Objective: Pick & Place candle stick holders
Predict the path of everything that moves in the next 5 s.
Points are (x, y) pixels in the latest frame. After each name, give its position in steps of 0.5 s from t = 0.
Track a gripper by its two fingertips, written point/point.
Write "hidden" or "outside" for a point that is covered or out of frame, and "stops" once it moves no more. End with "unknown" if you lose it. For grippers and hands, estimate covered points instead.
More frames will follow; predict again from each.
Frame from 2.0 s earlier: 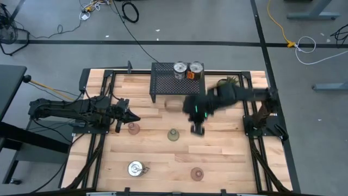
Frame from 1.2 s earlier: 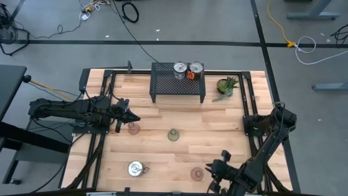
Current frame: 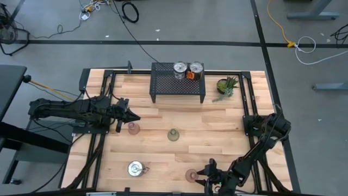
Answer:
pink glass candlestick holder: (191, 176) (189, 177) (186, 178) (185, 179) (183, 177) (172, 182) (167, 185) stops
robot's left gripper: (141, 118)/(141, 119) (141, 118)/(141, 119) (141, 118)/(141, 119) (141, 118)/(141, 119) (141, 118)/(141, 119) (141, 118)/(141, 119) (140, 127)/(140, 128) (144, 160)/(143, 161) (152, 191)/(151, 193) (162, 180)/(156, 192) (166, 178)/(161, 191)
robot's right gripper: (194, 180)/(196, 173) (190, 182)/(192, 175) (188, 182)/(188, 175) (184, 184)/(185, 174) (183, 179)/(184, 173) (184, 177)/(184, 175) (183, 181)/(184, 174) (183, 180)/(184, 174) (183, 180)/(184, 174) (184, 184)/(184, 178) (185, 186)/(185, 180)

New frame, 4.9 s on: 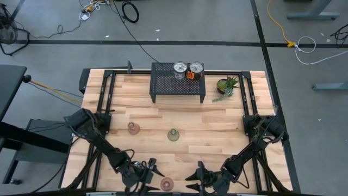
pink glass candlestick holder: (167, 185) (167, 185) (167, 185) (167, 185) (167, 184) (169, 176) (171, 165) (175, 142) (177, 111) (175, 91) (176, 86)
robot's left gripper: (165, 178)/(160, 190) (167, 177)/(163, 190) (170, 179)/(166, 192) (173, 180)/(169, 193) (172, 184)/(170, 189) (172, 184)/(171, 189) (176, 169)/(174, 175) (179, 139)/(179, 145) (183, 107)/(183, 112) (179, 85)/(180, 89) (178, 82)/(179, 87)
robot's right gripper: (185, 186)/(185, 180) (185, 186)/(185, 180) (185, 185)/(185, 179) (185, 185)/(185, 179) (185, 185)/(185, 179) (185, 185)/(185, 179) (185, 185)/(185, 179) (185, 185)/(185, 179) (184, 186)/(184, 179) (180, 178)/(180, 172) (179, 177)/(180, 171)

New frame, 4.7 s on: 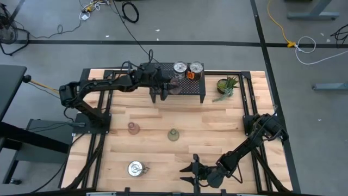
robot's left gripper: (178, 82)/(179, 86) (180, 82)/(181, 86) (181, 81)/(182, 85) (181, 79)/(182, 84) (181, 77)/(182, 82) (181, 75)/(183, 81) (182, 73)/(184, 79) (176, 80)/(176, 87) (163, 101)/(161, 108) (161, 106)/(159, 112) (161, 106)/(159, 113)
robot's right gripper: (179, 178)/(180, 171) (179, 177)/(180, 171) (179, 177)/(180, 171) (180, 177)/(180, 171) (180, 177)/(180, 171) (180, 177)/(180, 171) (180, 177)/(180, 171) (182, 163)/(184, 157) (174, 149)/(179, 141) (171, 138)/(177, 130) (168, 133)/(173, 126)

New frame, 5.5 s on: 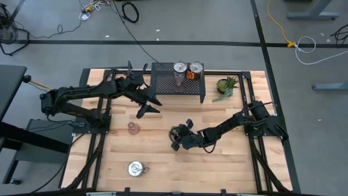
green glass candlestick holder: (175, 133) (184, 121) (195, 105) (194, 93) (194, 85) stops
robot's left gripper: (162, 106)/(160, 112) (163, 112)/(161, 119) (166, 122)/(163, 129) (165, 130)/(162, 138) (167, 134)/(165, 142) (168, 133)/(166, 141) (168, 133)/(166, 141) (168, 132)/(166, 140) (167, 132)/(165, 140) (156, 122)/(155, 130) (133, 113)/(134, 120)
robot's right gripper: (169, 131)/(172, 127) (178, 118)/(181, 115) (190, 100)/(194, 97) (189, 89)/(192, 86) (190, 81)/(193, 79) (190, 79)/(193, 78) (188, 81)/(195, 77) (187, 80)/(194, 76) (194, 79)/(201, 74) (198, 88)/(204, 82) (198, 112)/(200, 103)

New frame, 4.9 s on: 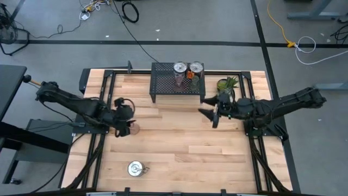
pink glass candlestick holder: (133, 128) (133, 128) (133, 128) (133, 128) (133, 128) (134, 127) (135, 125) (139, 121) (144, 111) (151, 96) (158, 88)
robot's left gripper: (134, 113)/(136, 120) (128, 119)/(130, 125) (127, 125)/(129, 131) (126, 122)/(128, 128) (131, 123)/(134, 129) (134, 123)/(136, 127) (135, 122)/(136, 126) (137, 121)/(139, 125) (144, 107)/(145, 111) (150, 92)/(152, 96) (160, 82)/(162, 86)
robot's right gripper: (198, 108)/(200, 100) (198, 126)/(199, 117) (192, 133)/(194, 123) stops

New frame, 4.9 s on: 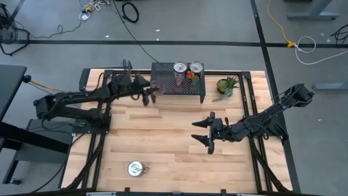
pink glass candlestick holder: (157, 88) (161, 85) stops
robot's left gripper: (157, 84)/(159, 88) (168, 83)/(169, 86) (166, 81)/(167, 84) (164, 79)/(167, 86) (164, 78)/(168, 85) (162, 74)/(166, 82) (149, 87)/(151, 95) (130, 115)/(131, 123) (125, 134)/(127, 142) (125, 155)/(128, 163) (126, 161)/(129, 169)

